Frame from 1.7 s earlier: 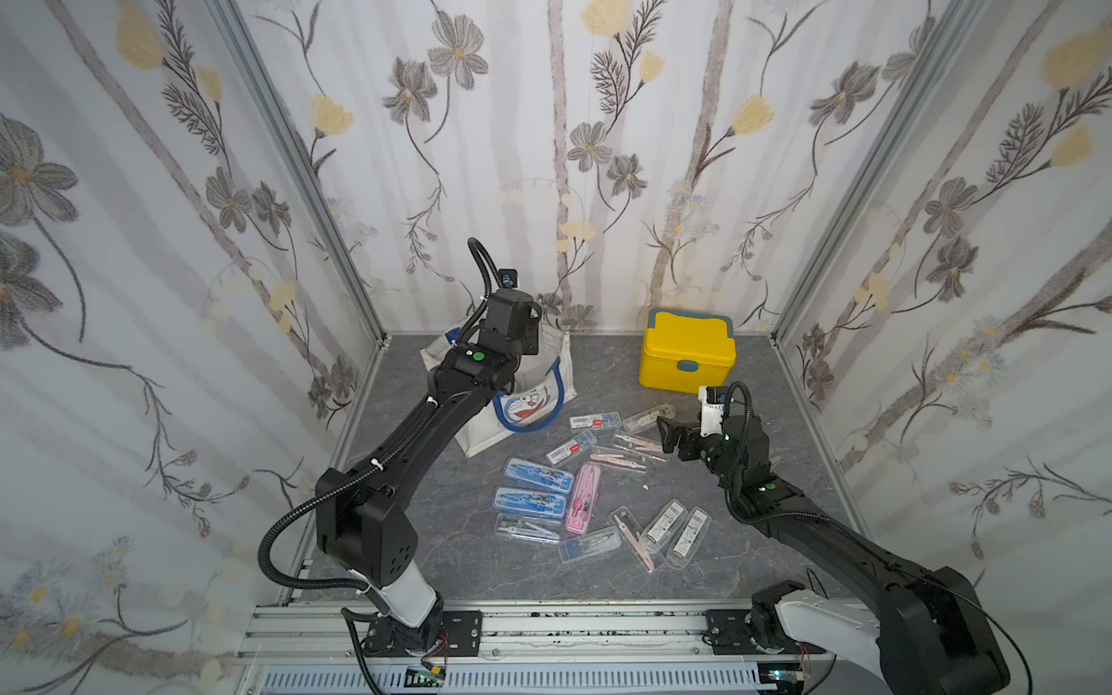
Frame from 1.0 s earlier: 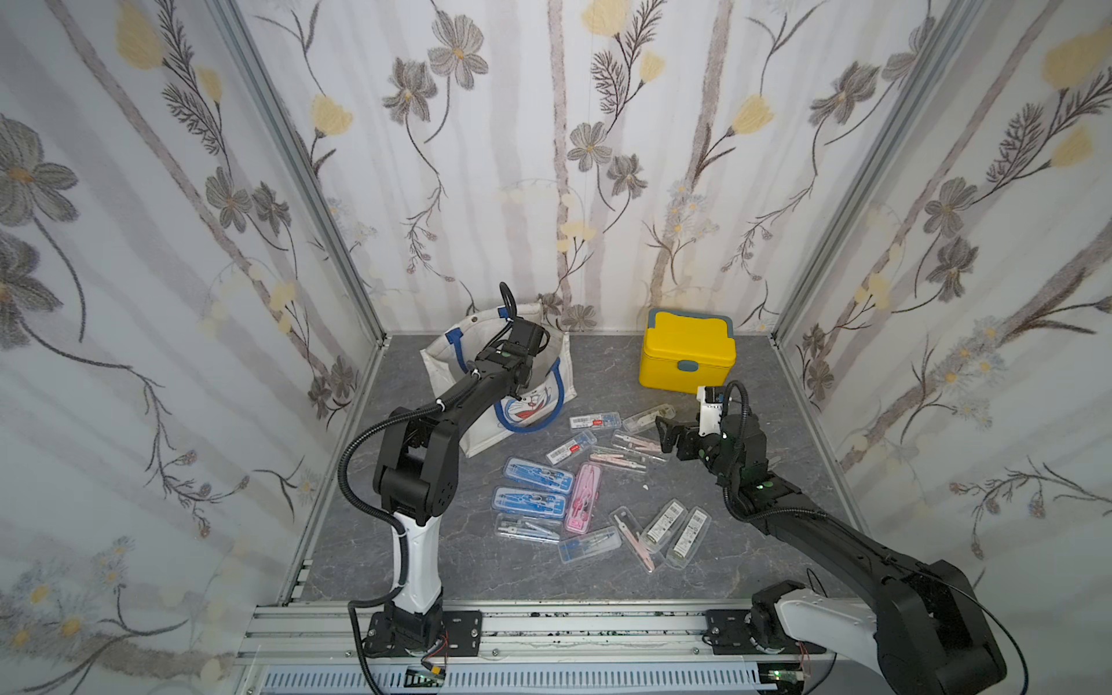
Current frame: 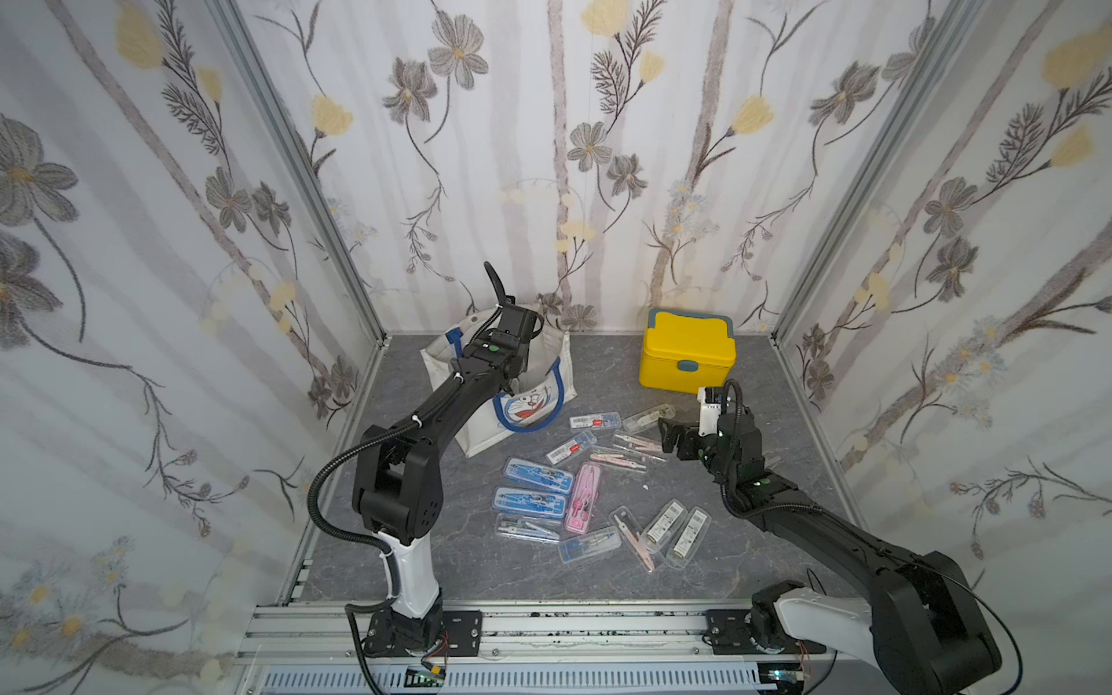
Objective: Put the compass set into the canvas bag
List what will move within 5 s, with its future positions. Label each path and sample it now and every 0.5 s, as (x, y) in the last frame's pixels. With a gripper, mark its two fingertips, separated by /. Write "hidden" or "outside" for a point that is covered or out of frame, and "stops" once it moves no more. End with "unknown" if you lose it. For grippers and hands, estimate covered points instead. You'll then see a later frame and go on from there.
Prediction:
clear compass case with label: hidden hidden (711, 448) (711, 448) (711, 448) (706, 445) (691, 429) (674, 407) (664, 399) (644, 383) (616, 361)
left gripper: (513, 360)/(535, 370) (566, 354)/(571, 377) (619, 366)/(611, 395) (649, 393)/(639, 419) (654, 395)/(642, 421) (652, 397)/(641, 423) (654, 398)/(643, 424) (659, 394)/(650, 418) (666, 384)/(659, 404) (651, 371)/(645, 387) (622, 355)/(617, 369)
right gripper: (659, 420)/(664, 450) (670, 416)/(671, 443) (688, 416)/(685, 441) (701, 432)/(694, 455) (704, 437)/(697, 460) (700, 438)/(696, 458) (685, 430)/(685, 447) (667, 417)/(674, 435) (659, 412)/(671, 439) (661, 410)/(672, 441) (670, 410)/(678, 441)

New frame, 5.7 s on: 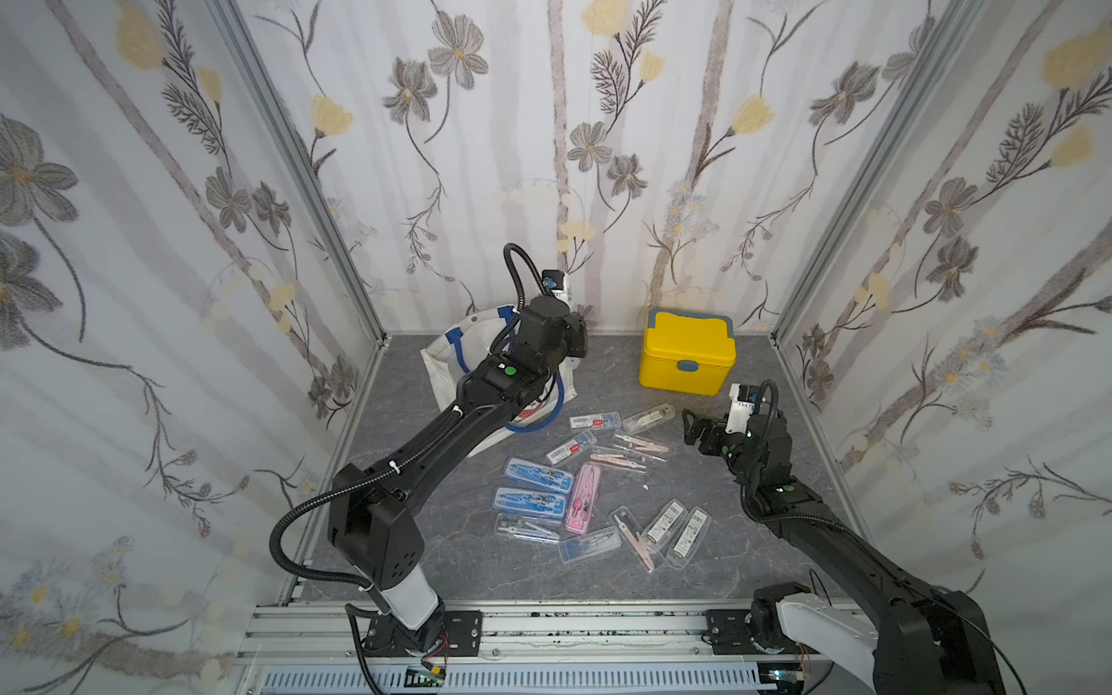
left gripper: (580, 332)/(579, 344) (520, 351)/(530, 356) (520, 377)/(530, 382) (514, 375)/(535, 386) (553, 350)/(558, 375) (605, 368)/(596, 400) (625, 382)/(615, 413) (637, 392)/(628, 421) stops
right gripper: (683, 410)/(686, 441) (700, 414)/(698, 443) (702, 417)/(698, 447) (705, 419)/(702, 448) (704, 416)/(699, 443) (719, 418)/(711, 443) (721, 422)/(713, 447) (718, 425)/(711, 451) (716, 423)/(711, 448) stops

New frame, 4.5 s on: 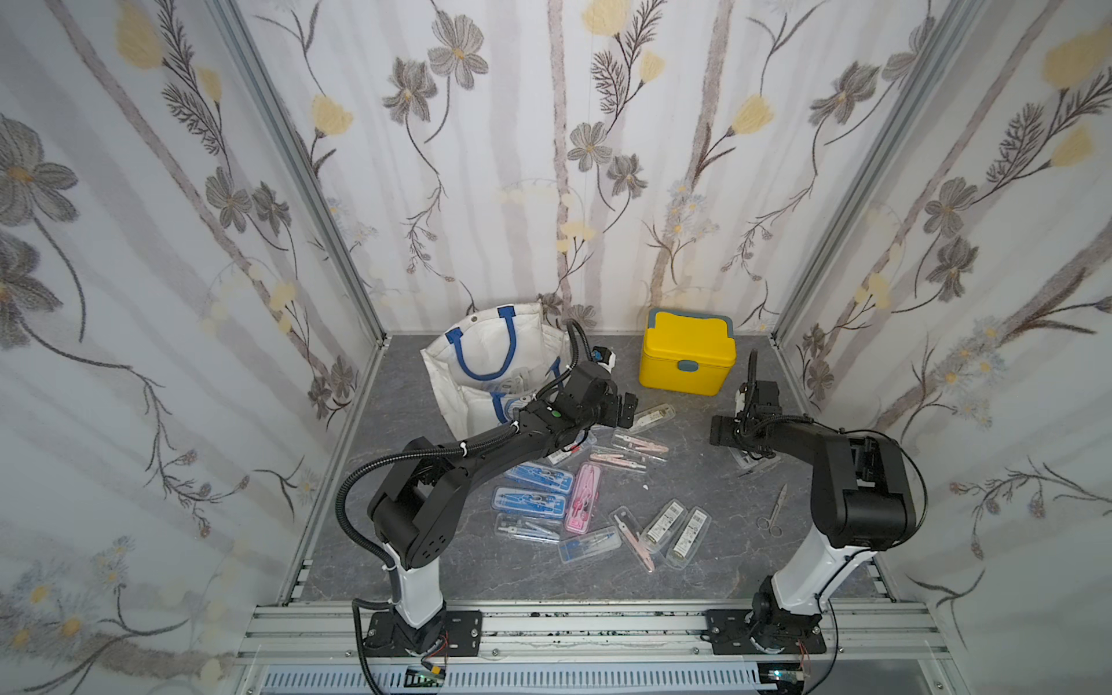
clear compass case with label: (730, 441) (731, 441) (716, 442) (698, 428) (691, 411) (690, 399) (690, 390) (691, 389) (693, 388) (648, 356) hidden
left gripper: (638, 396)/(629, 426) (636, 396)/(627, 426) (633, 400)/(626, 429) (646, 410)/(636, 439) (667, 416)/(653, 444) (687, 417)/(671, 444) (698, 415)/(682, 441) (696, 411)/(684, 431) (694, 407)/(686, 421) (651, 371)/(647, 385) (568, 345)/(572, 355)
right gripper: (714, 419)/(711, 443) (716, 417)/(712, 441) (705, 421)/(704, 438) (690, 409)/(693, 423) (683, 395)/(689, 410) (683, 388)/(689, 403) (683, 383)/(691, 401) (684, 382)/(694, 406) (684, 381)/(697, 410) (702, 382)/(709, 414) (709, 389)/(712, 420)

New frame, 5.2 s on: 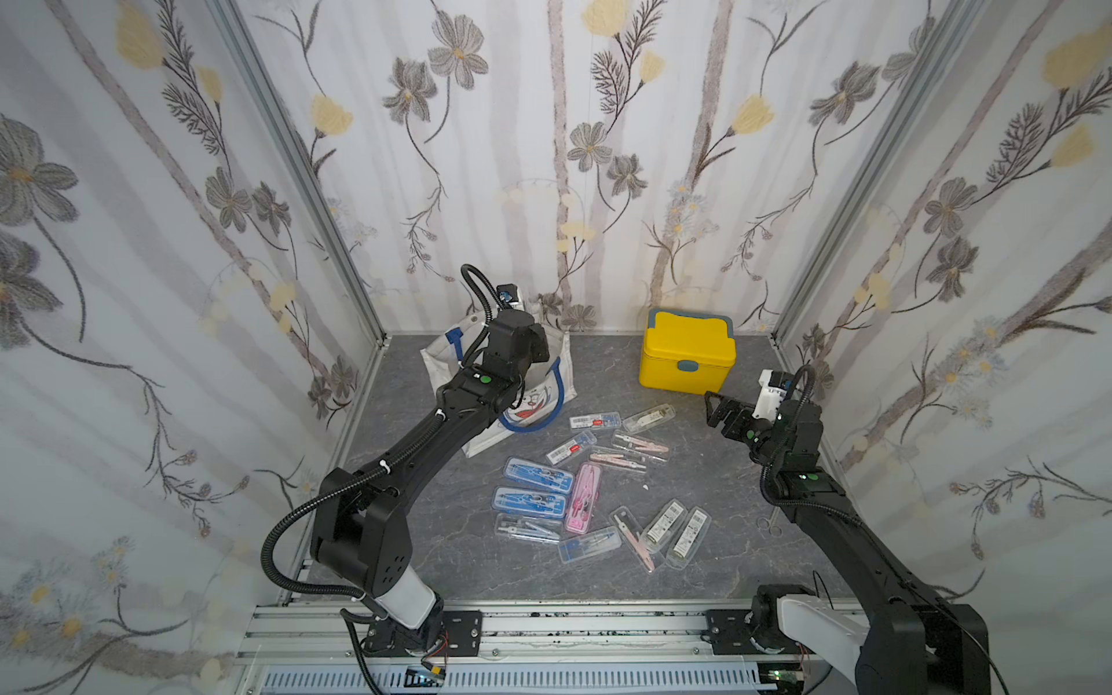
left gripper: (532, 342)/(540, 349) (506, 361)/(516, 367) (508, 366)/(525, 373) (511, 370)/(533, 379) (547, 344)/(549, 368) (575, 374)/(573, 405) (586, 379)/(579, 414) stops
right gripper: (705, 393)/(709, 424) (700, 403)/(702, 431) (699, 406)/(701, 433) (697, 408)/(700, 434) (667, 415)/(674, 441) (612, 440)/(629, 459) (612, 460)/(629, 478) (617, 466)/(634, 483) (612, 466)/(629, 483) (617, 464)/(634, 481) (620, 457)/(635, 470)

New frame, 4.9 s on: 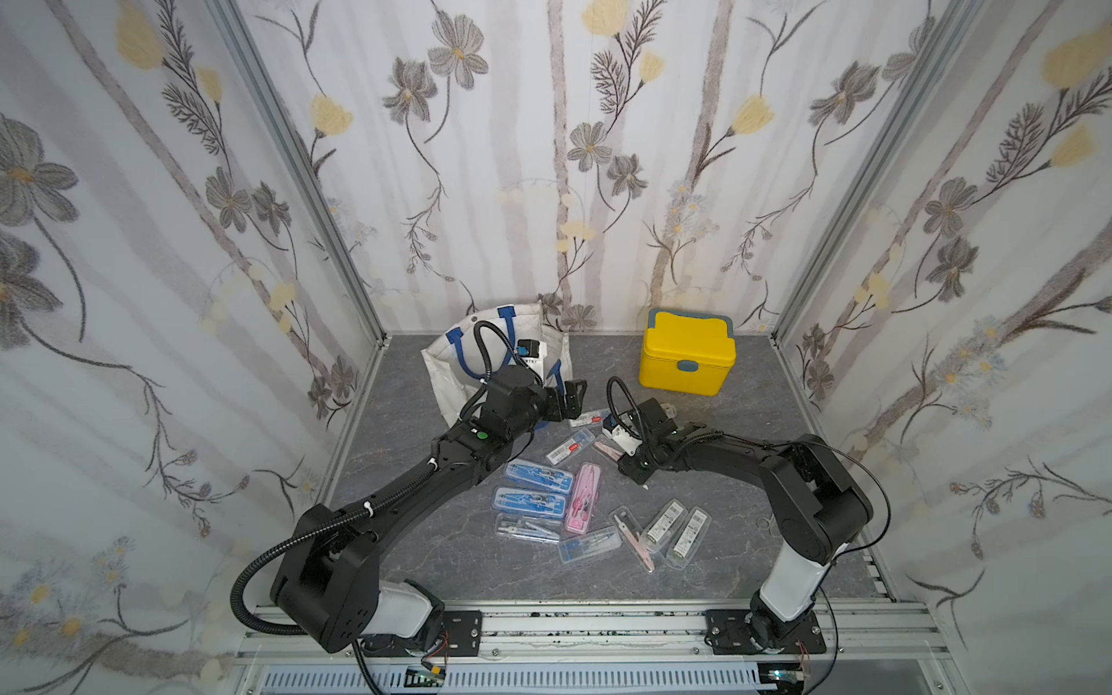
clear case with pink compass: (619, 457) (625, 414) (631, 379) (635, 374) (638, 374) (629, 372) (580, 347) hidden hidden hidden hidden
left gripper: (586, 382)/(579, 415) (597, 370)/(588, 404) (614, 360)/(603, 394) (646, 361)/(633, 389) (645, 362)/(635, 379) (634, 358)/(626, 371) (579, 331)/(576, 345) (537, 341)/(542, 350) (518, 367)/(528, 372) (523, 374)/(535, 379) (518, 370)/(540, 381)
right gripper: (619, 464)/(634, 478) (624, 429)/(638, 440) (630, 400)/(642, 409) (635, 396)/(647, 407) (635, 396)/(649, 408) (638, 400)/(653, 428) (660, 401)/(667, 435) (662, 405)/(669, 439) stops

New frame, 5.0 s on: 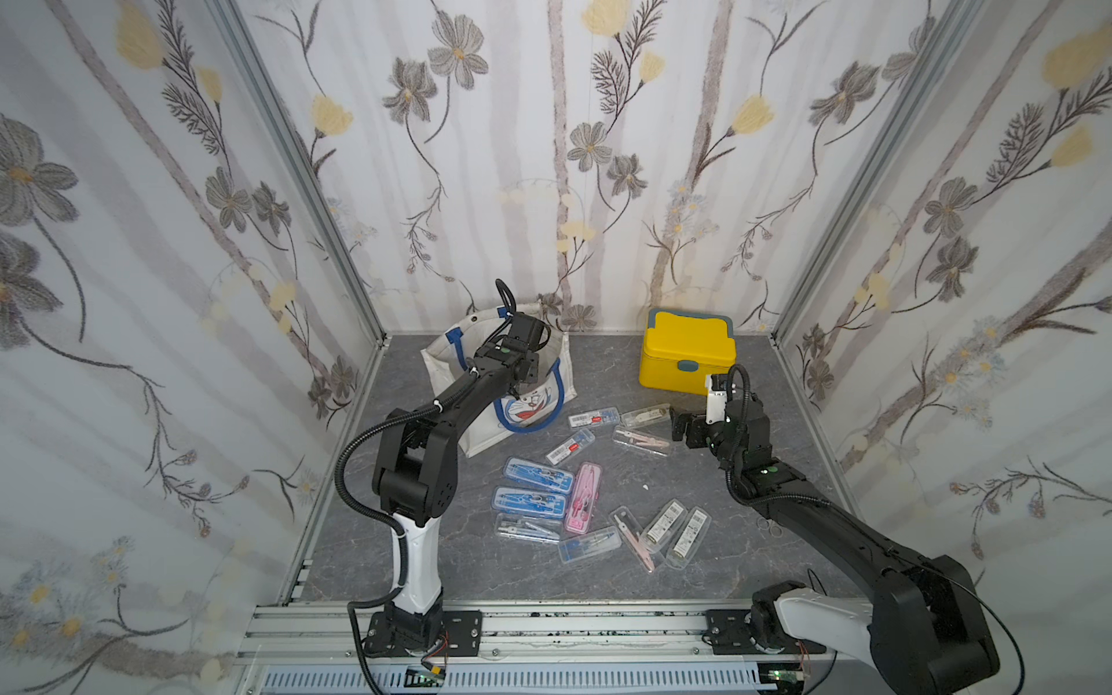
clear case with pink compass: (641, 441) (641, 441) (641, 441) (641, 441) (641, 441) (641, 441) (638, 441) (641, 443) (647, 419) (653, 394) (653, 391)
left gripper: (518, 370)/(540, 381) (554, 359)/(563, 381) (594, 358)/(591, 390) (636, 384)/(627, 417) (652, 391)/(644, 422) (653, 391)/(645, 422) (653, 391)/(645, 422) (648, 389)/(639, 419) (645, 377)/(635, 407) (641, 365)/(631, 396) (655, 367)/(639, 394)
right gripper: (671, 408)/(674, 440) (674, 411)/(675, 440) (675, 414)/(675, 440) (672, 416)/(673, 442) (660, 422)/(665, 446) (638, 441)/(652, 462) (627, 447)/(643, 466) (632, 450)/(648, 466) (639, 428)/(653, 441) (645, 407)/(659, 417) (645, 401)/(659, 414)

